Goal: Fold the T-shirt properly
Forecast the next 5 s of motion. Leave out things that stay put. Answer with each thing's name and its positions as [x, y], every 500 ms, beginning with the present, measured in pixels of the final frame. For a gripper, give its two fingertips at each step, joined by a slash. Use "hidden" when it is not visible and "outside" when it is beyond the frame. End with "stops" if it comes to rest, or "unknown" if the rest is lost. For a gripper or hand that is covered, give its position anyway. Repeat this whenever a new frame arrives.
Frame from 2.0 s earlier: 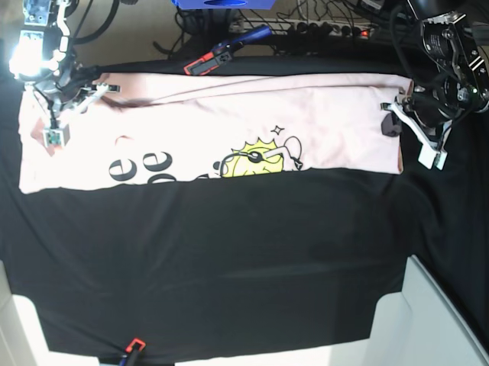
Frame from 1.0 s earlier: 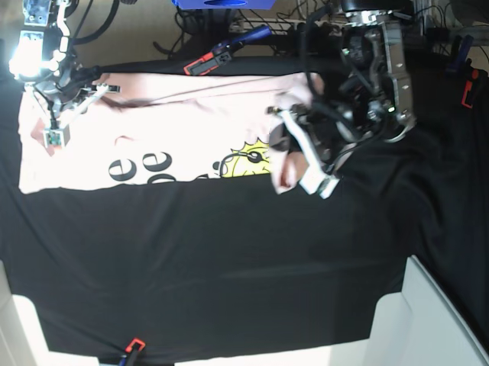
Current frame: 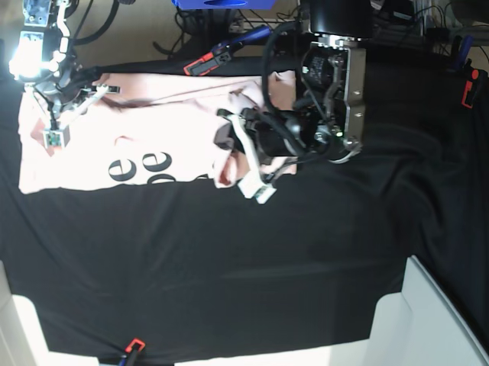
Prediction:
pink printed T-shirt: [157, 128] [157, 128] [157, 128] [157, 128] [157, 128] [163, 130] [187, 135] [228, 136] [232, 136] stops
robot's left gripper: [219, 133]/[215, 130] [225, 153]/[201, 137] [276, 145]/[276, 145] [301, 122]/[282, 115] [280, 113]/[264, 112] [277, 125]/[275, 124] [315, 140]/[312, 140] [354, 139]/[351, 140] [362, 148]/[348, 149] [381, 149]/[367, 151] [395, 156]/[378, 154]
robot's right gripper: [85, 108]/[85, 108] [85, 108]/[85, 108] [84, 113]/[84, 113] [84, 114]/[84, 114] [84, 113]/[84, 113] [84, 113]/[84, 113] [79, 133]/[79, 133] [98, 143]/[81, 146] [100, 132]/[71, 141] [109, 128]/[85, 130] [118, 125]/[96, 124]

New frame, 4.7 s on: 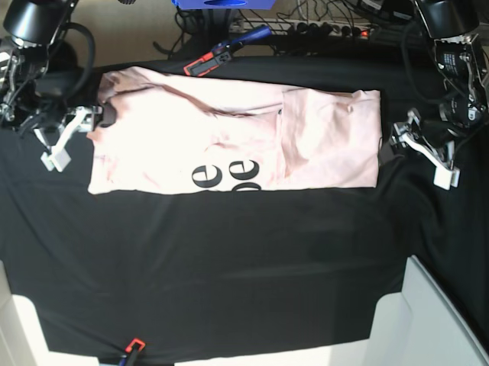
pink printed T-shirt: [232, 136] [232, 136] [229, 136] [215, 139] [201, 142] [198, 143] [205, 143] [226, 141] [240, 140] [243, 141] [244, 141]
robot's left gripper: [391, 155]/[377, 156] [396, 155]/[379, 153] [395, 156]/[379, 154] [392, 155]/[375, 153] [393, 155]/[376, 153] [394, 155]/[378, 153] [410, 142]/[393, 140] [439, 114]/[423, 113] [444, 100]/[427, 97] [443, 99]/[426, 96] [437, 97]/[420, 95]
robot's right gripper: [113, 119]/[91, 120] [125, 127]/[104, 125] [145, 120]/[137, 120] [96, 141]/[94, 140] [93, 146]/[91, 145] [123, 140]/[121, 139] [126, 149]/[124, 147] [185, 144]/[182, 143] [224, 135]/[221, 134] [242, 143]/[239, 142] [258, 127]/[255, 127]

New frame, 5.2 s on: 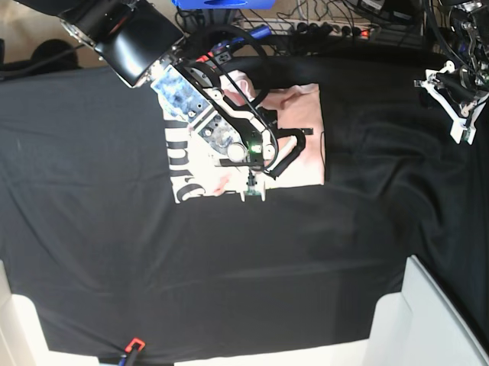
pink printed T-shirt: [244, 140] [245, 141] [256, 137] stops
robot's left gripper: [437, 97]/[420, 95] [433, 95]/[416, 93] [433, 97]/[416, 94] [433, 96]/[416, 94] [434, 98]/[417, 96] [443, 90]/[429, 89] [469, 63]/[469, 63] [467, 64]/[467, 64] [467, 64]/[467, 64] [468, 72]/[468, 72] [441, 113]/[441, 113]
robot's right gripper: [258, 131]/[254, 131] [259, 146]/[256, 146] [299, 132]/[294, 133] [304, 141]/[272, 145] [343, 164]/[284, 177] [265, 139]/[262, 139] [236, 156]/[236, 156] [273, 157]/[272, 157] [270, 173]/[269, 173] [291, 180]/[291, 180] [264, 147]/[263, 147]

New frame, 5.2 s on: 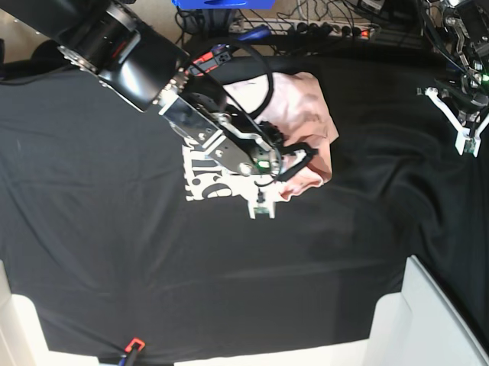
pink printed T-shirt: [258, 138] [258, 139] [258, 139] [258, 140] [258, 140] [258, 140] [261, 138] [261, 139] [260, 139] [258, 143] [252, 154]
robot's left gripper: [442, 111]/[442, 111] [370, 137]/[370, 137] [299, 132]/[299, 132] [293, 152]/[293, 152] [340, 158]/[340, 158] [311, 124]/[310, 124] [312, 102]/[312, 102] [347, 92]/[346, 92] [324, 53]/[324, 53] [323, 87]/[323, 87] [323, 142]/[322, 142]
robot's right gripper: [268, 157]/[268, 157] [238, 175]/[237, 175] [127, 182]/[127, 182] [139, 181]/[138, 181] [145, 177]/[144, 177] [175, 154]/[175, 154] [172, 148]/[172, 148] [154, 151]/[153, 150] [151, 148]/[150, 148] [152, 117]/[152, 117] [200, 92]/[199, 92]

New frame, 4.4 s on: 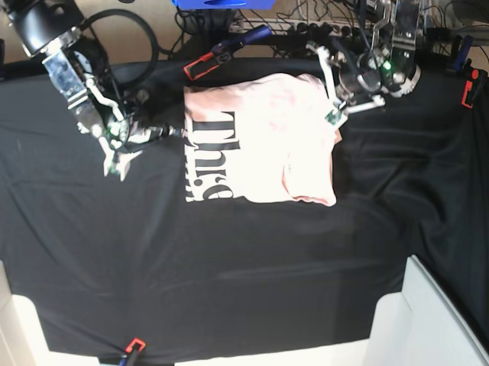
pink printed T-shirt: [259, 141] [254, 152] [248, 163] [244, 171] [246, 169] [247, 168] [248, 169] [251, 172] stops
robot's left gripper: [324, 81]/[324, 81] [322, 125]/[322, 125] [312, 180]/[312, 180] [285, 209]/[285, 209] [377, 173]/[377, 173] [319, 103]/[319, 103] [303, 125]/[303, 125] [300, 152]/[300, 152] [299, 177]/[299, 177] [291, 201]/[291, 200] [295, 207]/[295, 207]
robot's right gripper: [147, 122]/[147, 122] [192, 95]/[191, 95] [206, 95]/[205, 95] [225, 107]/[224, 107] [195, 102]/[194, 102] [152, 170]/[151, 170] [144, 184]/[143, 184] [165, 161]/[164, 161] [181, 143]/[181, 143] [208, 123]/[208, 123] [200, 126]/[200, 126]

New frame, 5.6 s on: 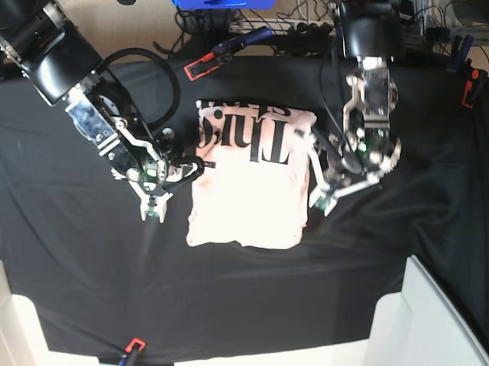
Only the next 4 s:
robot's left gripper: [321, 158]/[321, 158] [361, 154]/[361, 154] [350, 170]/[350, 170] [341, 129]/[341, 129] [326, 73]/[325, 73] [291, 4]/[291, 4] outside [296, 0]/[296, 0] [292, 1]/[292, 1]
robot's right gripper: [169, 161]/[169, 161] [112, 180]/[112, 180] [111, 196]/[111, 196] [81, 159]/[81, 159] [89, 96]/[89, 96] [100, 17]/[99, 18] outside [136, 13]/[136, 13] [149, 17]/[149, 17]

